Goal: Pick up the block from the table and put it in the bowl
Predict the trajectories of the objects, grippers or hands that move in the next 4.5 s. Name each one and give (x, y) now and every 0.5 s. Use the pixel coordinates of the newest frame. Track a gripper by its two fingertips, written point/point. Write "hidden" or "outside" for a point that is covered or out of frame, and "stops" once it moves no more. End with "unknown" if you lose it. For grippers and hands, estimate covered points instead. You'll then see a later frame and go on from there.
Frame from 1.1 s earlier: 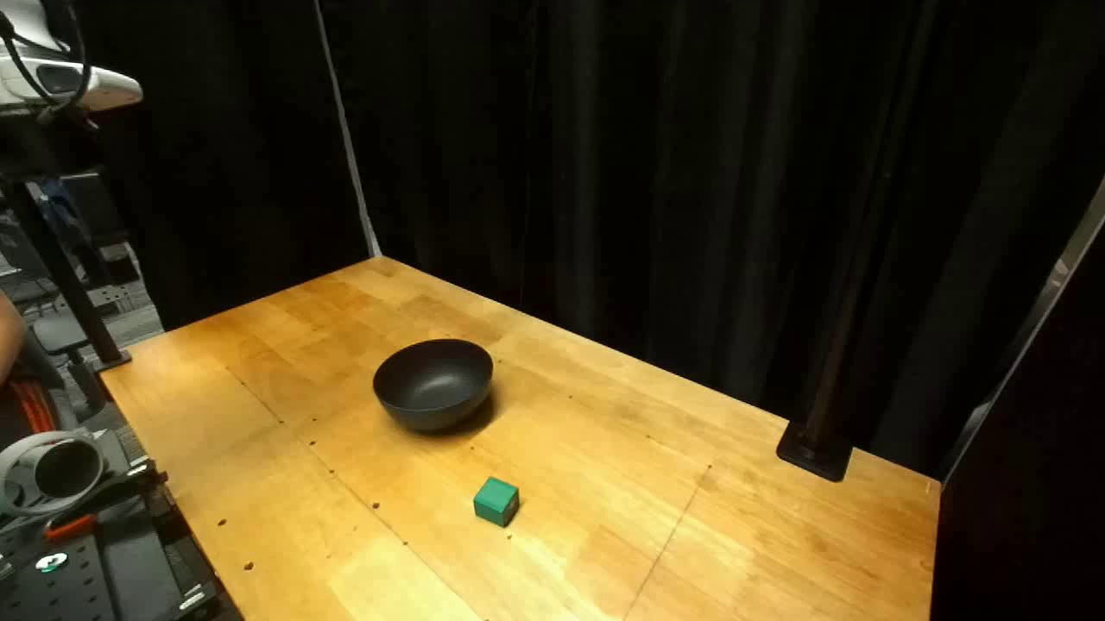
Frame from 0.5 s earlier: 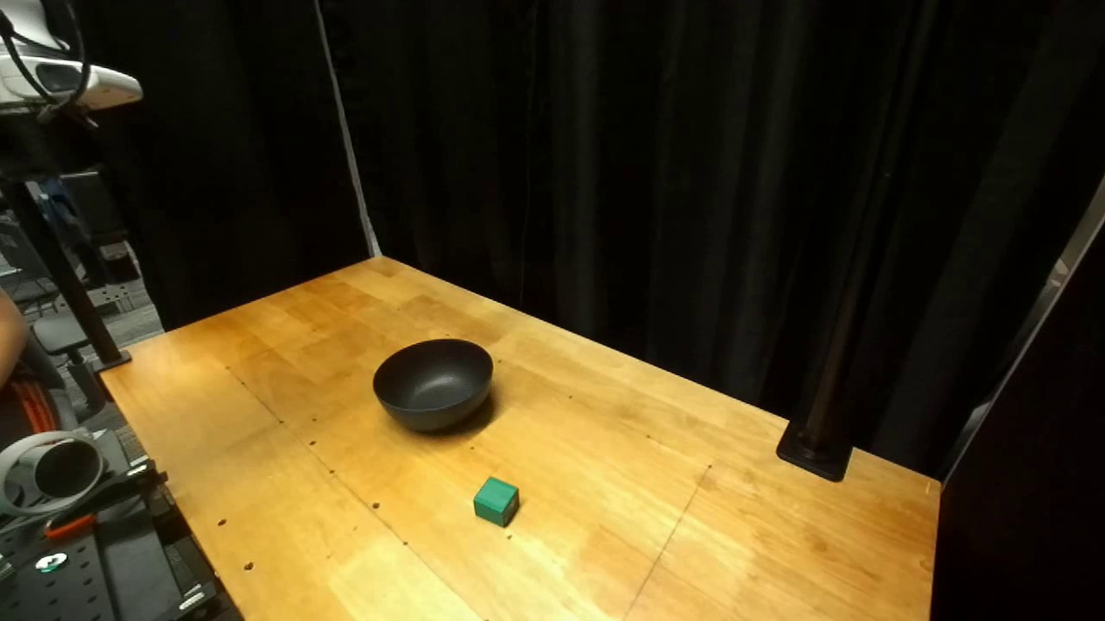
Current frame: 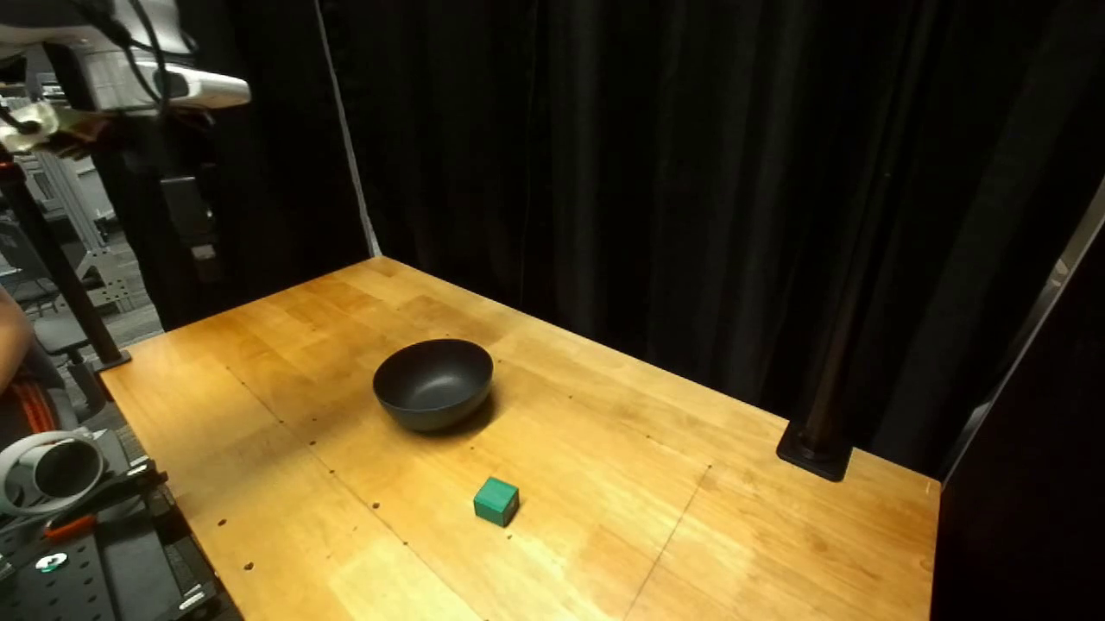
green block: (497, 500) (497, 500) (497, 500) (497, 500) (497, 500) (497, 500) (500, 499) (510, 484) (490, 434) (442, 347)
gripper: (221, 278)/(219, 268) (354, 306)/(366, 283) (408, 366)/(439, 334) (434, 419)/(485, 384) (461, 468)/(523, 437) (456, 501)/(523, 475) (462, 519)/(524, 496) (496, 506)/(525, 494) (478, 442)/(506, 429) (421, 347)/(452, 329)

